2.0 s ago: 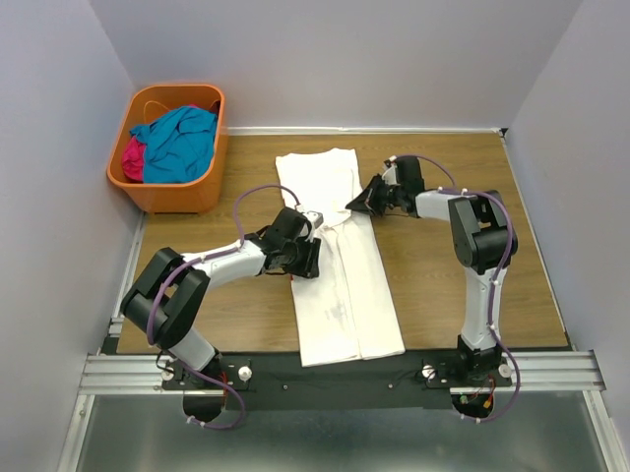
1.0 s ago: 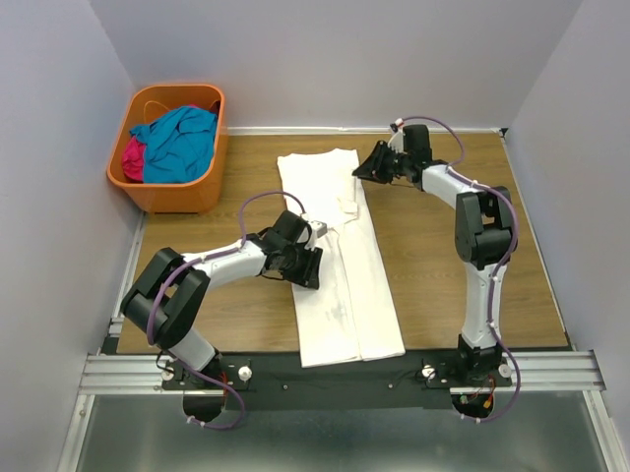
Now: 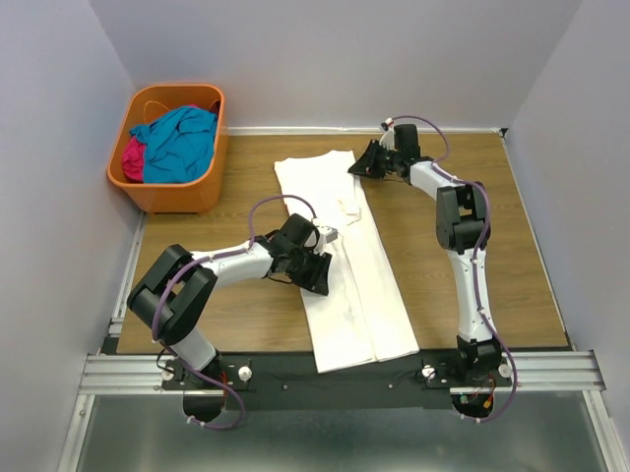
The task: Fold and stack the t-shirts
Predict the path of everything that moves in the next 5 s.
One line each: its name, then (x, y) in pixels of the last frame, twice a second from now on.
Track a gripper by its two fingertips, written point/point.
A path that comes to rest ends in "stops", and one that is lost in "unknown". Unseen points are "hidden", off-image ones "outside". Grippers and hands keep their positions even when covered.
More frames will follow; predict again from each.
white t-shirt with red print: (344, 262) (344, 262) (344, 262) (344, 262) (344, 259) (345, 256) (345, 255) (345, 249) (345, 234) (348, 228) (348, 227)
robot's left gripper: (318, 290)/(329, 295) (318, 291)/(329, 295) (318, 290)/(329, 295) (303, 233)/(313, 234) (309, 205)/(316, 205) (324, 180)/(330, 179) (313, 169)/(324, 168) (280, 197)/(293, 197) (266, 232)/(280, 231) (275, 249)/(292, 249) (295, 280)/(311, 282)
robot's right gripper: (348, 170)/(351, 172) (351, 160)/(351, 160) (353, 168)/(359, 170) (370, 196)/(375, 198) (371, 229)/(376, 232) (380, 234)/(385, 237) (365, 194)/(372, 197) (338, 176)/(343, 179) (337, 162)/(343, 165) (357, 153)/(367, 157) (397, 251)/(413, 256)

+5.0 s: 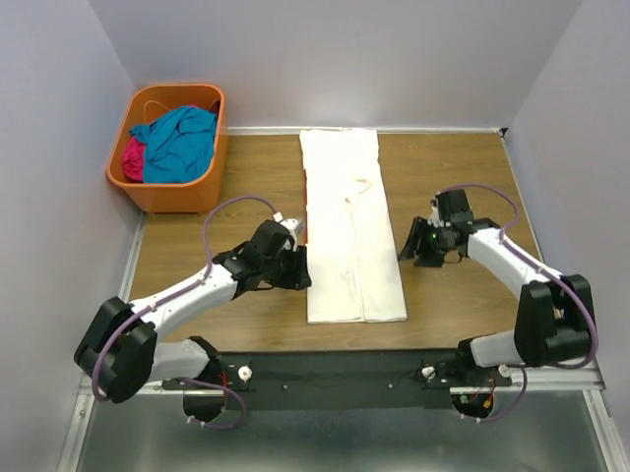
white t-shirt with red print: (348, 227) (348, 227) (348, 227) (348, 227) (348, 227) (342, 232) (339, 214) (339, 206) (339, 204) (338, 201) (337, 213)
robot's left gripper: (296, 282)/(312, 284) (302, 307)/(319, 308) (303, 311)/(320, 313) (305, 313)/(319, 314) (314, 318)/(314, 318) (315, 328)/(315, 328) (310, 250)/(310, 250) (306, 223)/(306, 223) (304, 220)/(304, 220) (304, 220)/(304, 220) (297, 253)/(297, 253)
robot's right gripper: (398, 258)/(414, 263) (401, 296)/(415, 303) (394, 309)/(405, 313) (397, 312)/(397, 312) (396, 313)/(396, 313) (397, 312)/(397, 312) (387, 238)/(387, 238) (384, 214)/(384, 214) (381, 209)/(381, 209) (379, 209)/(379, 209) (377, 249)/(377, 249)

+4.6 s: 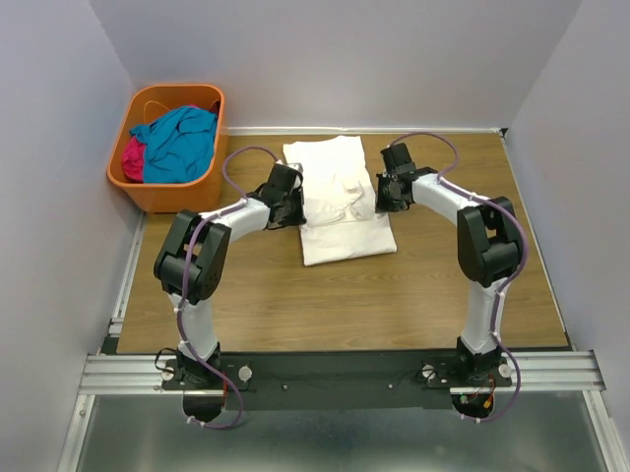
white t-shirt with red print: (338, 201) (337, 215) (337, 228) stops
robot's left gripper: (304, 221)/(304, 221) (296, 257)/(296, 257) (297, 241)/(297, 241) (296, 248)/(296, 248) (286, 242)/(300, 240) (324, 255)/(328, 256) (333, 279)/(336, 280) (329, 281)/(332, 282) (312, 275)/(313, 275) (308, 282)/(308, 282) (308, 282)/(309, 282)
robot's right gripper: (378, 211)/(378, 211) (378, 254)/(378, 254) (380, 241)/(380, 241) (379, 243)/(379, 243) (372, 232)/(385, 233) (371, 256)/(375, 256) (359, 256)/(362, 256) (347, 209)/(350, 208) (331, 243)/(335, 242) (315, 258)/(318, 256) (322, 189)/(327, 189)

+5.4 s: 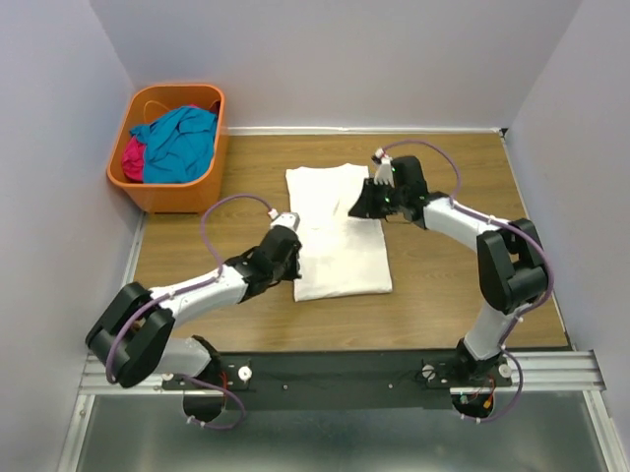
robot's left gripper: (299, 267)/(299, 267) (304, 233)/(304, 233) (289, 222)/(291, 221) (302, 285)/(305, 284) (288, 284)/(291, 284) (260, 257)/(287, 249) (250, 254)/(280, 245) (253, 264)/(283, 258) (255, 267)/(284, 263) stops
robot's right gripper: (348, 214)/(352, 213) (363, 225)/(366, 226) (378, 214)/(381, 217) (354, 289)/(358, 292) (360, 292)/(366, 295) (318, 293)/(323, 295) (321, 284)/(329, 285) (369, 270)/(386, 272) (375, 284)/(389, 286) stops

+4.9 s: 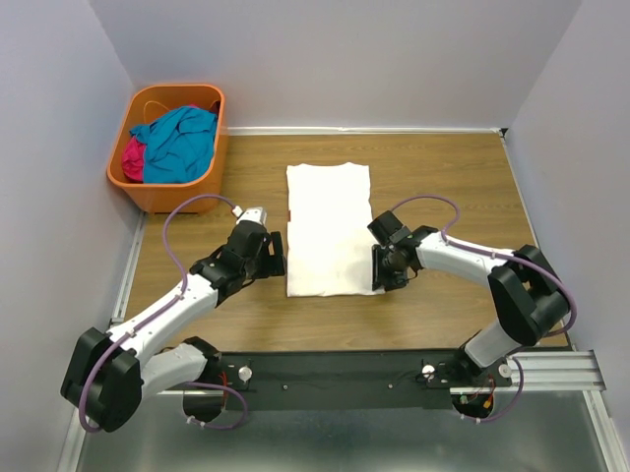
white t-shirt with red print: (332, 231) (332, 231) (332, 231) (332, 231) (332, 232) (330, 247) (328, 262) (326, 271) (324, 268) (323, 265) (327, 284)
robot's left gripper: (258, 266)/(286, 263) (259, 270)/(288, 268) (276, 287)/(300, 288) (282, 290)/(299, 292) (289, 293)/(300, 294) (301, 304)/(301, 304) (308, 329)/(308, 329) (292, 288)/(292, 288) (279, 267)/(279, 267) (303, 310)/(303, 310) (316, 346)/(316, 346)
robot's right gripper: (374, 288)/(387, 289) (378, 291)/(378, 291) (377, 291)/(377, 291) (377, 291)/(377, 291) (377, 291)/(377, 291) (376, 295)/(376, 295) (394, 318)/(394, 318) (375, 263)/(375, 263) (361, 240)/(361, 240) (385, 300)/(385, 300) (382, 313)/(382, 313)

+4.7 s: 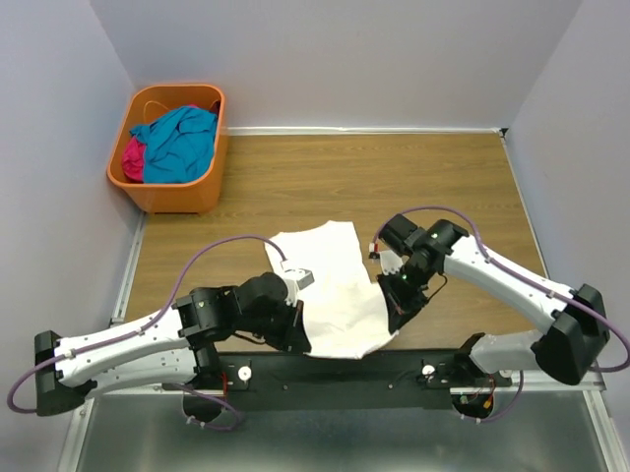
white t-shirt with red print: (330, 290) (325, 281) (321, 271) (323, 262) (325, 258) (327, 255) (330, 253) (335, 250) (335, 247) (338, 241) (345, 232)
robot's left gripper: (309, 348)/(309, 348) (300, 302)/(300, 302) (273, 269)/(273, 269) (287, 243)/(287, 243) (299, 229)/(299, 229) (305, 228)/(305, 228) (307, 230)/(307, 230) (309, 229)/(309, 229) (308, 213)/(308, 213) (303, 205)/(303, 205) (335, 173)/(335, 173)
robot's right gripper: (392, 330)/(392, 330) (364, 290)/(364, 290) (356, 257)/(356, 257) (367, 265)/(367, 265) (366, 266)/(366, 266) (366, 267)/(366, 267) (371, 259)/(371, 259) (379, 260)/(379, 260) (381, 248)/(381, 248) (380, 246)/(380, 246) (392, 236)/(392, 236)

